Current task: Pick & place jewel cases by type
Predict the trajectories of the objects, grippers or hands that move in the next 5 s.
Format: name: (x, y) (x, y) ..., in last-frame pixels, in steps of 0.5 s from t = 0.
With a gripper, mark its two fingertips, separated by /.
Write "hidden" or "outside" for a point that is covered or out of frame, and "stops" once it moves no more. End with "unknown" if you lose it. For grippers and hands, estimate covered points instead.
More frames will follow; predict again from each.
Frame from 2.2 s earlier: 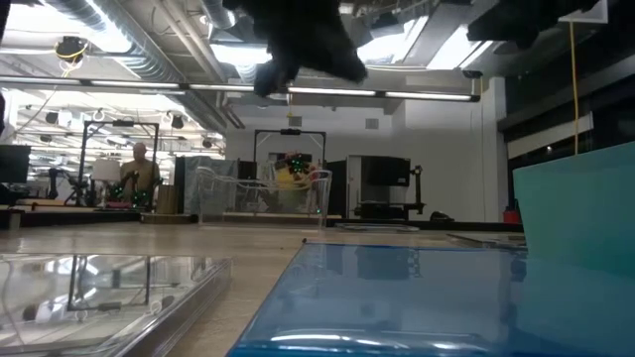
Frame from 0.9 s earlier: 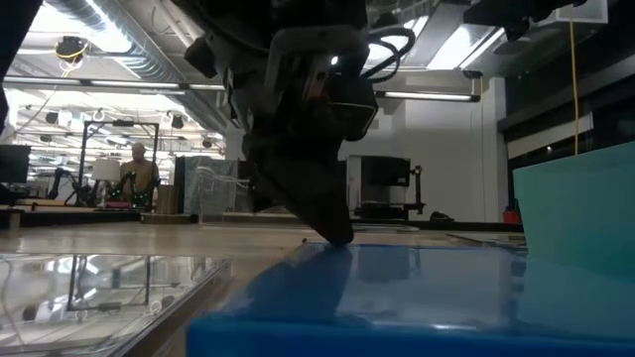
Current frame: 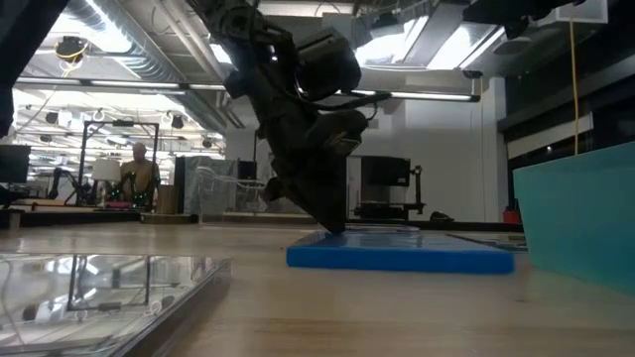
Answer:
blue plastic disc case: (397, 252) (375, 246) (342, 242) (332, 241) stops
robot's left gripper: (326, 245)/(326, 245) (306, 247)/(306, 247) (289, 234)/(289, 234) (295, 154)/(295, 154) (249, 134)/(250, 134) (230, 166)/(237, 163) (236, 164)/(238, 163) (255, 193)/(268, 183) (240, 206)/(263, 189) (234, 236)/(266, 215) (255, 249)/(288, 224)
robot's right gripper: (466, 13)/(465, 14) (452, 38)/(452, 39) (434, 88)/(434, 90) (420, 114)/(420, 117) (406, 141)/(407, 154) (396, 167)/(402, 197) (398, 207)/(397, 207) (408, 247)/(408, 247) (393, 242)/(393, 242) (390, 252)/(389, 252) (387, 251)/(387, 251)

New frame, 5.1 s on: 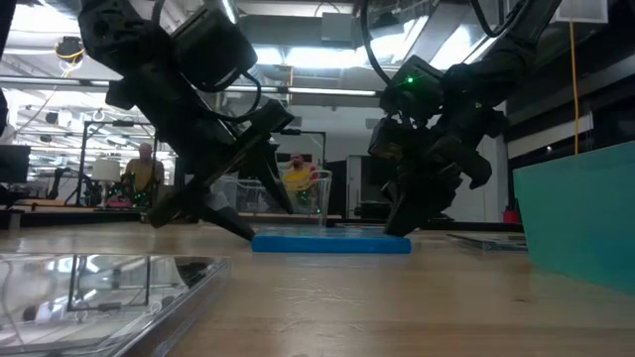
blue plastic disc case: (331, 241) (327, 240) (327, 231) (329, 204) (321, 211) (319, 205) (305, 167) (299, 104) (294, 46) (290, 0) hidden
robot's left gripper: (259, 243)/(290, 218) (264, 234)/(294, 209) (268, 231)/(297, 205) (296, 188)/(320, 158) (272, 212)/(294, 191) (283, 198)/(289, 193) (273, 151)/(276, 148) (274, 74)/(277, 69) (269, 13)/(270, 8) outside outside
robot's right gripper: (387, 251)/(387, 251) (386, 250)/(386, 250) (387, 251)/(387, 251) (385, 250)/(385, 250) (385, 249)/(385, 249) (387, 246)/(387, 246) (399, 182)/(399, 182) (405, 110)/(405, 111) (430, 33)/(430, 33) outside outside

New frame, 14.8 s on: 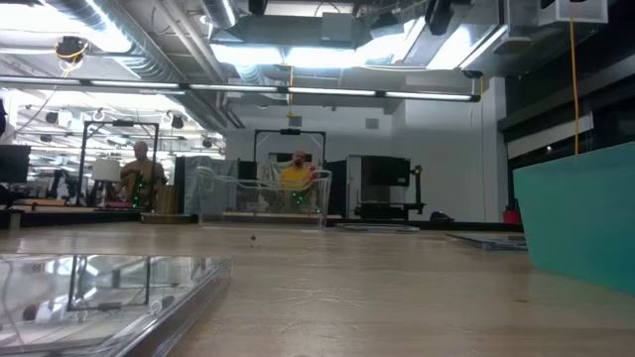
blue plastic disc case: hidden hidden hidden hidden hidden hidden hidden hidden (623, 52) (630, 92) (633, 124)

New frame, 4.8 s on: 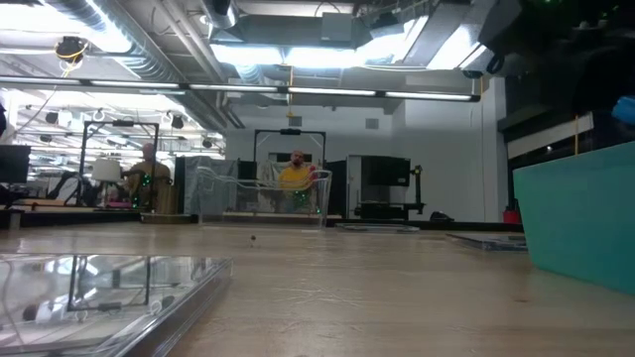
blue plastic disc case: (633, 119) (633, 128) (633, 119) (631, 120) (627, 145) hidden hidden hidden hidden hidden hidden
robot's left gripper: outside outside outside outside outside outside outside outside outside outside (301, 24)/(307, 12)
robot's right gripper: outside outside outside outside outside outside/(624, 156) (535, 103)/(509, 115) (533, 102)/(530, 108) (625, 166)/(624, 166) outside outside

